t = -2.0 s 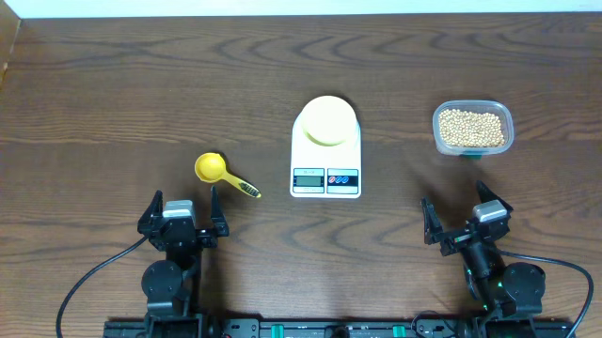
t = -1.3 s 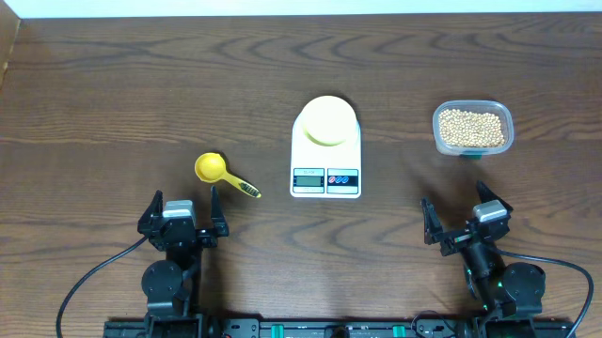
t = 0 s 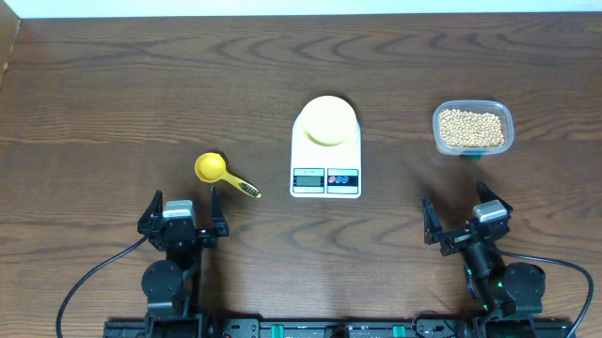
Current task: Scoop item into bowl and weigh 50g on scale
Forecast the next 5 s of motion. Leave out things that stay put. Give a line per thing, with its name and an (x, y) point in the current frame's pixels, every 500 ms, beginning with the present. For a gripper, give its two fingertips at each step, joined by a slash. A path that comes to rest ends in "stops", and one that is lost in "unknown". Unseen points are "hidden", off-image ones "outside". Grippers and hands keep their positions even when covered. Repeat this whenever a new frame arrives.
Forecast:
robot's left gripper: (162, 192)/(213, 189) (162, 192)/(213, 189) (162, 192)/(213, 189) (175, 191)/(224, 191) (169, 197)/(219, 195) (173, 176)/(222, 170) (171, 189)/(211, 171) (182, 185)/(205, 163) (193, 181)/(209, 165) (200, 175)/(204, 171) (191, 179)/(192, 178)

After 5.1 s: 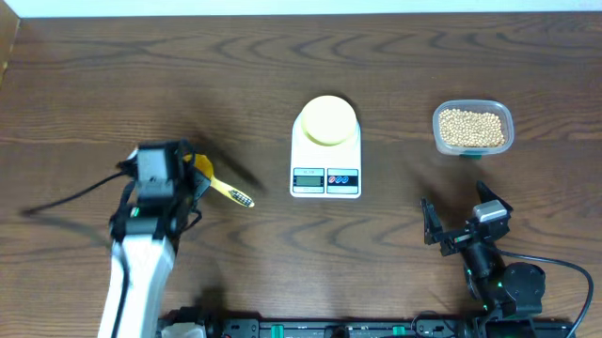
yellow measuring scoop: (213, 179) (218, 190) (230, 194) (234, 196) (235, 197) (243, 194) (277, 193) (307, 203) (313, 208) stops
robot's left gripper: (185, 180)/(186, 179) (193, 193)/(194, 192) (206, 198)/(207, 197) (211, 198)/(212, 197) (212, 204)/(213, 203) (220, 205)/(221, 204) (256, 201)/(257, 200) (287, 207)/(288, 205) (293, 209)/(294, 208) (290, 215)/(291, 213) (290, 215)/(291, 213)
robot's right gripper: (425, 198)/(475, 183) (421, 199)/(462, 187) (403, 218)/(413, 212) (400, 217)/(415, 211) (390, 201)/(403, 208) (349, 210)/(361, 208) (311, 221)/(324, 219) (312, 212)/(321, 212) (315, 212)/(319, 212) stops

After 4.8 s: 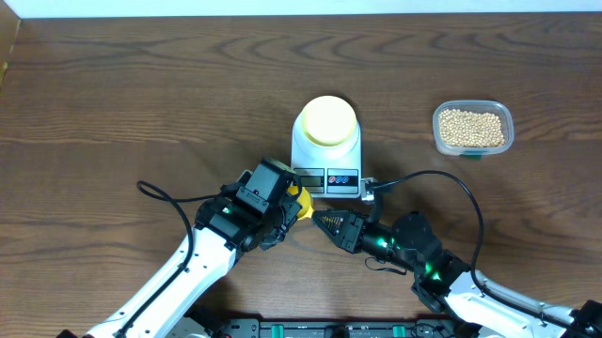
yellow measuring scoop: (313, 210) (314, 211) (315, 215) (315, 219) (331, 216) (362, 213) (389, 205) (401, 199) (402, 197) (399, 194) (402, 191)
robot's left gripper: (290, 215)/(291, 213) (290, 214)/(291, 213) (289, 216)/(292, 212) (278, 228)/(303, 200) (272, 217)/(302, 194) (259, 207)/(291, 188) (258, 207)/(290, 188) (257, 209)/(290, 189) (257, 209)/(290, 190) (252, 220)/(285, 200) (257, 213)/(284, 198)
robot's right gripper: (314, 215)/(318, 216) (314, 217)/(316, 217) (315, 218)/(315, 218) (316, 223)/(316, 223) (333, 218)/(333, 218) (367, 217)/(367, 217) (396, 217)/(396, 217) (405, 202)/(405, 202) (406, 200)/(406, 200) (403, 197)/(403, 197) (406, 194)/(406, 194)

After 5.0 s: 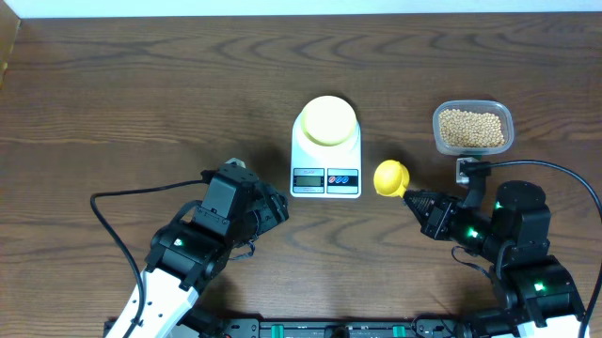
yellow measuring scoop: (402, 191) (404, 190) (410, 177) (419, 163) (425, 157) (423, 145) (422, 140) stops
robot's left gripper: (257, 213)/(284, 198) (261, 206)/(278, 199) (262, 199)/(264, 199) (319, 178)/(320, 177) (339, 182)/(340, 181) (330, 178)/(331, 178) (332, 175)/(333, 175) (332, 176)/(333, 176) (333, 178)/(334, 178) (332, 178)/(333, 178) (299, 184)/(301, 183)
robot's right gripper: (406, 194)/(406, 194) (407, 193)/(407, 193) (415, 182)/(415, 182) (424, 167)/(424, 167) (426, 162)/(426, 162) (425, 146)/(425, 146) stops

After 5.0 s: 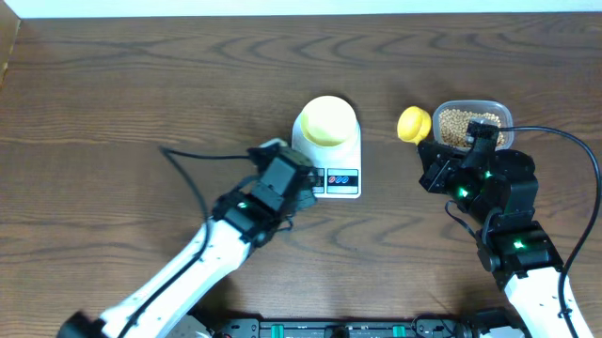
yellow measuring scoop: (420, 140) (413, 151) (412, 138) (395, 139) (392, 142) (393, 144) (393, 145) (393, 146) (393, 147) (399, 149) (405, 150)
robot's left gripper: (299, 184)/(301, 183) (158, 172)/(158, 171) (157, 156)/(157, 155) (286, 169)/(287, 168) (332, 170)/(333, 170) (333, 174)/(334, 174) (335, 179)/(336, 179) (336, 177)/(337, 177) (334, 178)/(335, 177) (277, 143)/(286, 142) (188, 131)/(232, 112)
robot's right gripper: (421, 144)/(421, 144) (414, 152)/(414, 152) (414, 136)/(414, 136) (394, 144)/(394, 144) (395, 145)/(395, 145) (395, 148)/(395, 148) (395, 150)/(395, 150) (395, 150)/(395, 150) (395, 151)/(395, 151) (401, 148)/(401, 148) (405, 151)/(405, 151)

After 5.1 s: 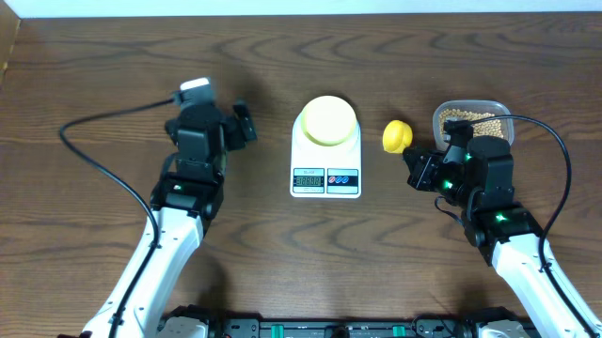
yellow measuring scoop: (405, 149) (398, 161) (391, 171) (394, 174) (394, 179) (394, 180) (394, 176) (393, 171) (398, 164) (410, 151) (425, 138)
robot's left gripper: (191, 114)/(238, 102) (214, 148)/(262, 168) (224, 165)/(265, 205) (237, 160)/(272, 196) stops
robot's right gripper: (406, 151)/(406, 151) (399, 166)/(399, 166) (397, 171)/(397, 171) (398, 183)/(398, 183) (398, 186)/(398, 186) (398, 187)/(398, 187) (399, 175)/(399, 175) (399, 172)/(399, 172) (403, 168)/(403, 168) (414, 158)/(414, 158) (428, 141)/(428, 141)

